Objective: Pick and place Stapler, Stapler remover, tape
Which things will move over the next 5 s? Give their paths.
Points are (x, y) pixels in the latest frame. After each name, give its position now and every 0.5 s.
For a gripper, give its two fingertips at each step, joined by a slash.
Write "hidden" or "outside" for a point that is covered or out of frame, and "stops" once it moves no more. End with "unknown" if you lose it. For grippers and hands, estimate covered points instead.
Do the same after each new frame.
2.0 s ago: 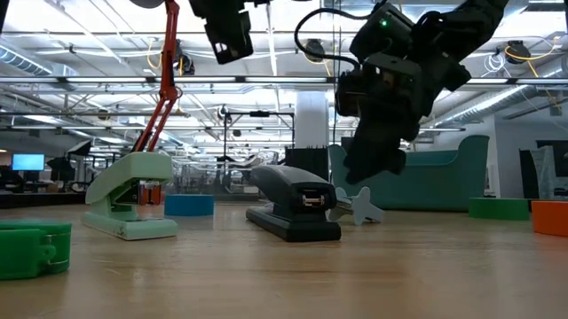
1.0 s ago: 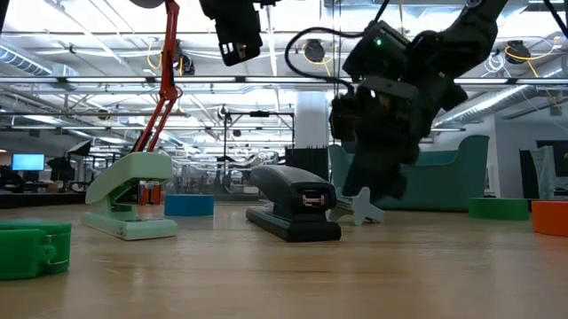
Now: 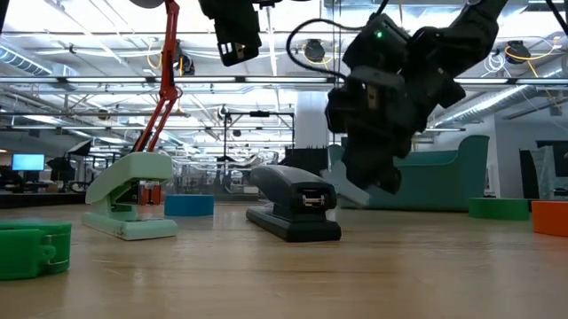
pale blue staple remover: (343, 185) (369, 113) hidden hidden hidden hidden hidden hidden hidden hidden hidden
robot's left gripper: (257, 43)/(256, 31) (256, 43)/(254, 31) (256, 44)/(254, 32) (255, 44)/(252, 33) (254, 48)/(251, 37) (254, 48)/(251, 37) (255, 48)/(253, 36) (261, 48)/(258, 37) (266, 80)/(267, 73) (265, 86)/(267, 80) (263, 86)/(265, 80)
robot's right gripper: (334, 187)/(335, 191) (366, 116)/(367, 120) outside outside outside outside outside outside (380, 30)/(389, 55) (357, 108)/(370, 124) (477, 161)/(488, 166)

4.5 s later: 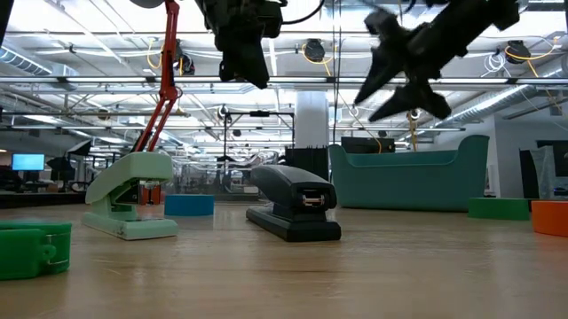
green tape roll: (499, 208) (499, 208) (499, 208) (499, 209) (435, 162) hidden hidden hidden hidden hidden hidden
robot's left gripper: (265, 86)/(267, 80) (263, 86)/(265, 80) (266, 85)/(267, 78) (265, 84)/(267, 78) (264, 83)/(266, 76) (275, 42)/(276, 34) outside outside outside outside outside
robot's right gripper: (357, 108)/(370, 124) (477, 161)/(488, 166) (488, 171)/(501, 173) (490, 209)/(504, 209) (448, 192)/(451, 194) outside outside outside outside outside outside

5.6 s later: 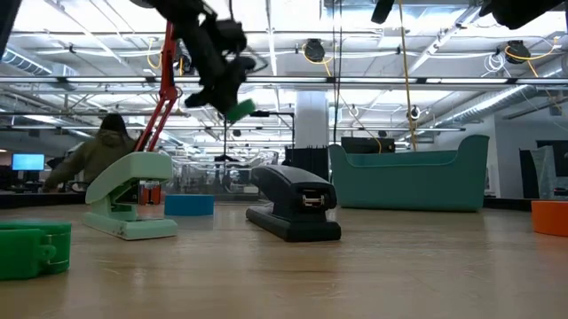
green tape roll: (240, 111) (206, 160) (189, 166) (174, 183) (172, 194) stops
robot's left gripper: (236, 120)/(239, 118) (200, 167)/(202, 166) (186, 172)/(186, 171) (170, 196)/(169, 196) (175, 192)/(175, 193) (196, 145)/(199, 143) (213, 94)/(219, 82) (157, 150)/(175, 145) (169, 199)/(188, 198) (166, 195)/(184, 193) (167, 191)/(185, 190)

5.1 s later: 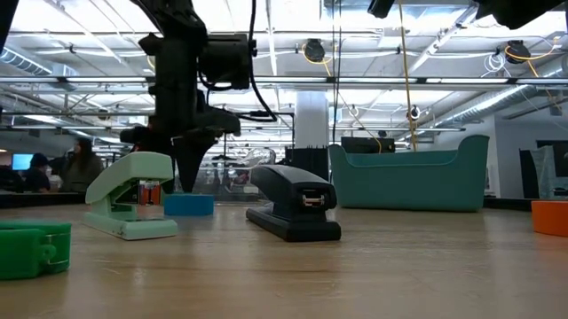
blue tape roll: (189, 205) (188, 206) (220, 119) (218, 123) (213, 165) (210, 184) (207, 197) stops
robot's left gripper: (167, 193)/(185, 192) (166, 209)/(177, 209) (212, 137)/(216, 135) (213, 133)/(216, 132) (206, 174)/(209, 174) (203, 190)/(205, 190) (191, 193)/(201, 195) (208, 140)/(221, 138) (237, 61)/(243, 47) (206, 82)/(212, 65) (170, 81)/(158, 62)

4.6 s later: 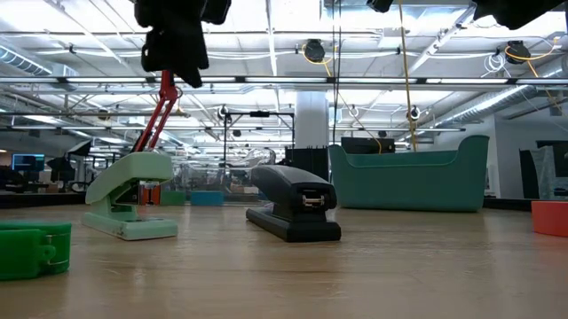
robot's left gripper: (201, 85)/(206, 67) (165, 86)/(149, 67) (163, 112)/(146, 96) (153, 111)/(139, 92) (91, 79)/(64, 40) outside outside outside outside outside outside

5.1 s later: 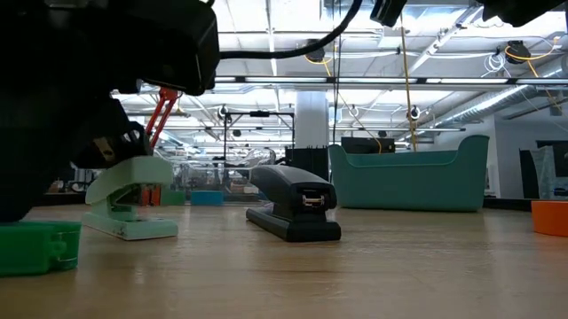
green plastic tape dispenser: (27, 247) (106, 234) (133, 227) stops
mint green stapler: (130, 198) (130, 197) (129, 197) (135, 197) (149, 197) (163, 196) (168, 196) stops
robot's left gripper: outside (100, 229)/(100, 229) (156, 122)/(155, 119) (106, 235)/(105, 235) (157, 231)/(157, 231) (186, 224)/(186, 224) (189, 220)/(189, 220) (183, 122)/(183, 122) (144, 165)/(143, 162) (128, 199)/(126, 191) (131, 201)/(128, 190)

